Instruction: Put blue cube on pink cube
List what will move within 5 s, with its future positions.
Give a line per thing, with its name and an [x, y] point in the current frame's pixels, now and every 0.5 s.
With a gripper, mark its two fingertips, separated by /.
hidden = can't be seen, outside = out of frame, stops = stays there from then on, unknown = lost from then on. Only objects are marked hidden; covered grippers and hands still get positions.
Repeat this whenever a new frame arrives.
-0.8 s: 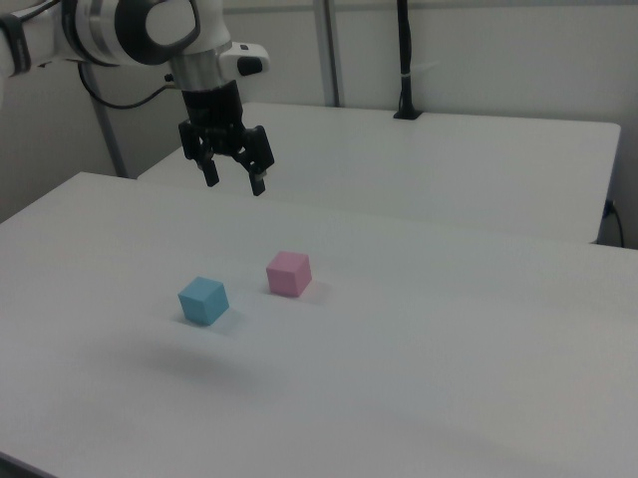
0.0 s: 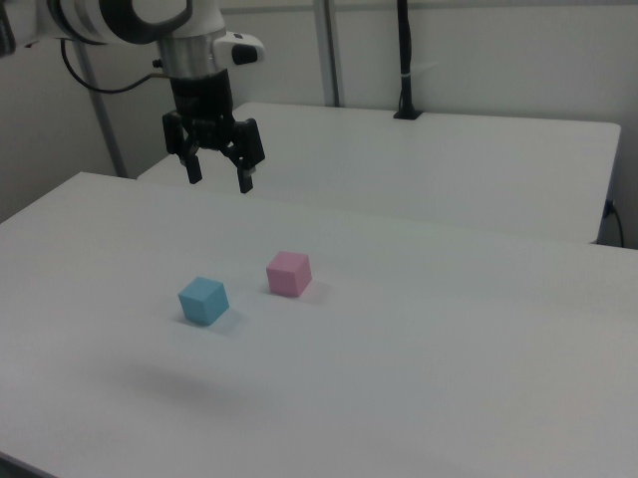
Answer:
blue cube: [203, 301] [203, 301] [203, 301] [203, 301] [203, 301] [202, 300] [200, 284] [199, 248] [220, 226] [247, 212] [274, 238]
robot gripper: [195, 181]/[246, 191] [175, 181]/[224, 189] [161, 215]/[206, 223] [157, 257]/[198, 266] [170, 279]/[209, 287] [177, 290]/[212, 302] [179, 277]/[211, 292] [177, 241]/[210, 256] [197, 218]/[230, 234] [224, 203]/[257, 220] [253, 229]/[283, 245]

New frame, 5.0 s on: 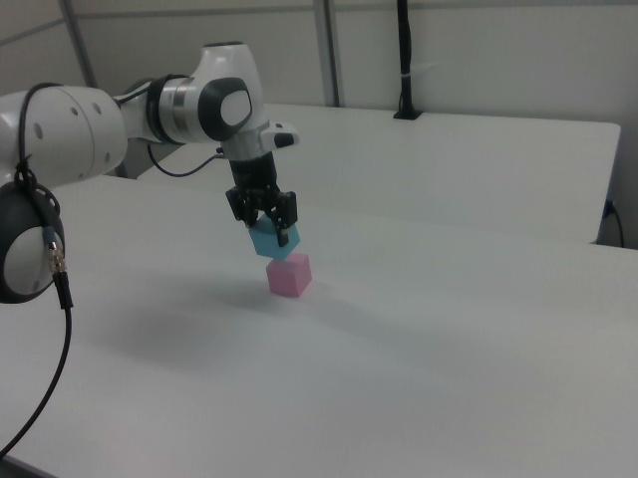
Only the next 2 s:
blue cube: [274, 237] [279, 246] [283, 252] stops
robot gripper: [252, 228]/[283, 244] [258, 237]/[288, 253] [261, 240]/[292, 255] [260, 229]/[293, 239] [259, 218]/[295, 223]

